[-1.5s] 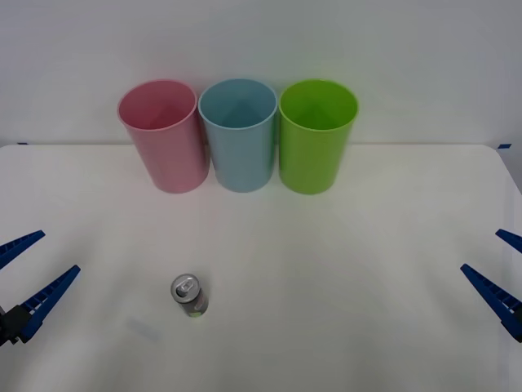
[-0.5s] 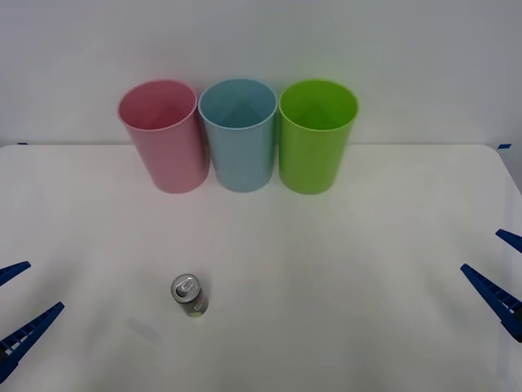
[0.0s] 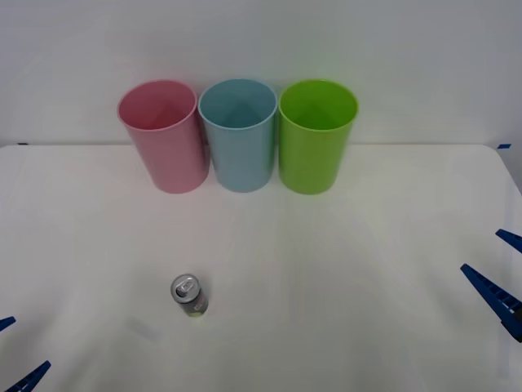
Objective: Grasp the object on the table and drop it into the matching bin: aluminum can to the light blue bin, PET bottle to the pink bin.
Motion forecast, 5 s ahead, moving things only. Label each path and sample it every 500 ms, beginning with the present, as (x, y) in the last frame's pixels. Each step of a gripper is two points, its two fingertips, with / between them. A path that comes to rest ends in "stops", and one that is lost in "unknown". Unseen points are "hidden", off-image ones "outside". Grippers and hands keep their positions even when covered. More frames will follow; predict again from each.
black Pepsi can: (189, 295) (189, 295) (189, 295) (189, 295) (189, 295) (189, 295) (189, 295) (189, 295) (189, 295) (183, 294) (176, 294)
robot's left gripper: (44, 360)/(11, 320) (91, 357)/(61, 314) (131, 349)/(105, 308) (165, 334)/(137, 294) (180, 327)/(152, 286) (192, 320)/(164, 280) (208, 315)/(180, 275) (215, 311)/(187, 271) (215, 309)/(190, 273) (204, 295)/(200, 288) (193, 291)/(191, 288)

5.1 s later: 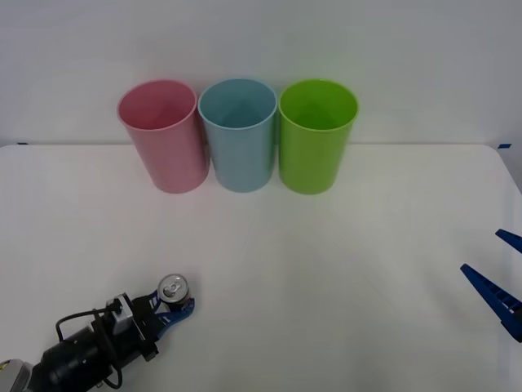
black Pepsi can: (175, 294) (130, 274) (85, 254) (77, 194) (125, 124) (174, 55) (204, 31) (221, 22) (225, 22) (234, 101) hidden
robot's left gripper: (189, 290)/(187, 287) (148, 276)/(145, 273) (106, 251)/(103, 249) (90, 176)/(87, 174) (129, 93)/(126, 92) (190, 45)/(187, 44) (218, 24)/(215, 23) (232, 17)/(228, 16) (235, 18)/(232, 16) (249, 23)/(216, 7) (257, 25)/(209, 3)

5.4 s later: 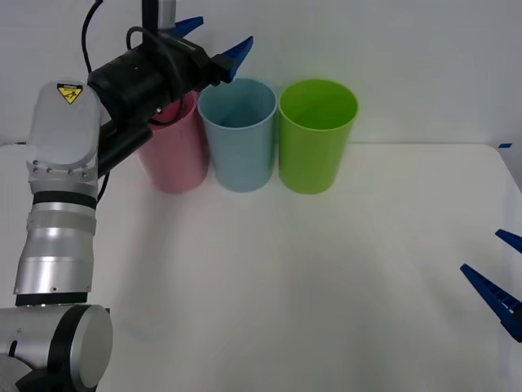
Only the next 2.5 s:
robot's left gripper: (249, 34)/(203, 15) (202, 61)/(158, 44) (121, 122)/(78, 101) (55, 209)/(13, 178) (15, 293)/outside outside

